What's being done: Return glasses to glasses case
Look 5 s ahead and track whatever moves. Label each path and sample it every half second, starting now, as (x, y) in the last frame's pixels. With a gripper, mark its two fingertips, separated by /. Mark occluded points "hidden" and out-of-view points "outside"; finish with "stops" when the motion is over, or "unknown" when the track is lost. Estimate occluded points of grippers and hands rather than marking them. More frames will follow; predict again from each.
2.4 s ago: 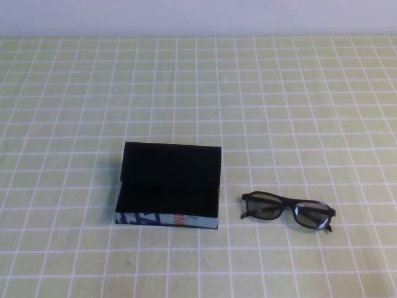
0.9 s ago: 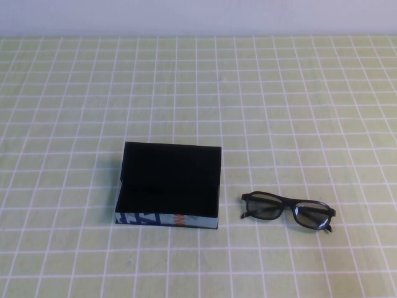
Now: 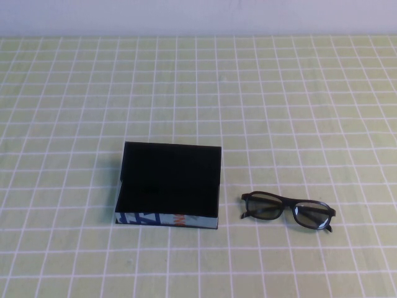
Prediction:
black-framed glasses: (288, 210) (288, 210) (288, 210) (288, 210) (288, 210) (287, 210) (287, 209) (287, 209) (289, 208) (273, 165) (204, 161)
robot's left gripper: outside outside outside (5, 205)/(5, 205) (13, 214)/(13, 214) (15, 215)/(16, 215) (14, 215)/(14, 215) (13, 225)/(13, 225) (13, 227)/(13, 227) (13, 227)/(13, 227) (8, 210)/(8, 210)
robot's right gripper: outside outside outside (300, 171)/(302, 169) (287, 199)/(294, 183) (282, 213)/(288, 199) (272, 167)/(272, 167) (285, 203)/(291, 189) (280, 214)/(286, 203) (270, 175)/(272, 171) (185, 152)/(186, 147)

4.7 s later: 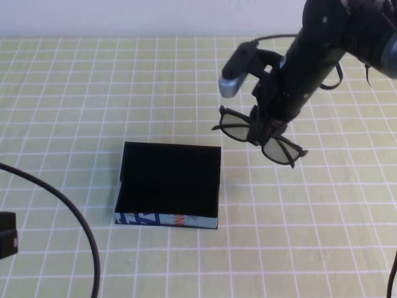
black-framed glasses: (260, 137) (167, 177) (167, 185) (161, 188) (154, 191) (150, 196) (150, 196) (151, 196) (163, 198) (166, 184) (163, 161)
robot's left gripper: (10, 224)/(10, 224) (8, 209)/(8, 209) (8, 209)/(8, 209) (8, 209)/(8, 209) (21, 218)/(21, 218) (24, 226)/(24, 226) (24, 230)/(24, 230) (24, 231)/(24, 231) (24, 231)/(24, 231) (24, 232)/(24, 232) (41, 226)/(41, 226)
robot's right gripper: (254, 142)/(256, 138) (162, 181)/(163, 176) (162, 192)/(162, 187) (164, 195)/(166, 186) (150, 161)/(154, 150) (152, 171)/(156, 159) (146, 188)/(152, 174) (138, 200)/(143, 189) (158, 201)/(159, 199) (157, 198)/(159, 191) (148, 162)/(153, 147)

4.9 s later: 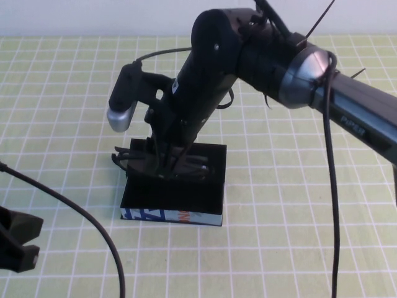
black-framed glasses: (161, 164) (169, 150) (185, 123) (186, 172) (182, 188) (174, 183) (174, 197) stops
robot's left gripper: (37, 227)/(37, 227) (54, 228)/(54, 228) (102, 216)/(102, 216) (106, 181)/(106, 181) (107, 186)/(107, 186) (106, 198)/(106, 198) (99, 209)/(99, 209) (99, 210)/(99, 210) (146, 232)/(146, 232) (154, 237)/(154, 237) (154, 230)/(154, 230)
robot's right gripper: (148, 170)/(153, 155) (159, 135)/(160, 134) (180, 107)/(181, 106) (174, 177)/(175, 175) (170, 173)/(172, 166) (160, 181)/(164, 167) (159, 198)/(162, 181) (176, 174)/(177, 171) (197, 118)/(197, 118) (209, 113)/(209, 113) (208, 121)/(208, 121)

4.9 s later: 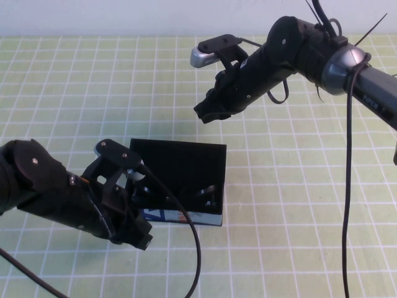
black glasses case with printed side: (175, 183) (175, 183) (174, 184) (174, 186) (172, 192) (171, 197) (170, 201) (169, 205) stops
robot's left gripper: (154, 232)/(154, 232) (152, 221)/(152, 221) (151, 218)/(151, 218) (153, 228)/(153, 228) (153, 227)/(153, 227) (120, 174)/(120, 174) (52, 142)/(52, 142) (10, 218)/(10, 218) outside outside outside
robot's right gripper: (204, 118)/(204, 118) (205, 137)/(205, 137) (199, 143)/(199, 143) (193, 148)/(193, 148) (174, 152)/(174, 152) (165, 189)/(165, 189) (161, 208)/(161, 208) (176, 97)/(176, 97) outside outside outside

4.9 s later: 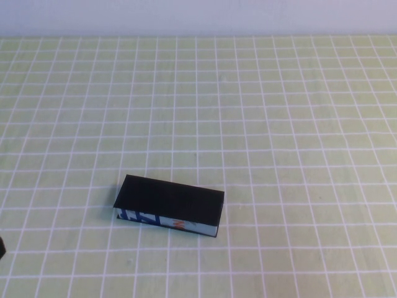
robot's left gripper: outside outside outside (3, 263)/(3, 264) (23, 268)/(23, 268) (22, 268)/(22, 268) outside outside stops

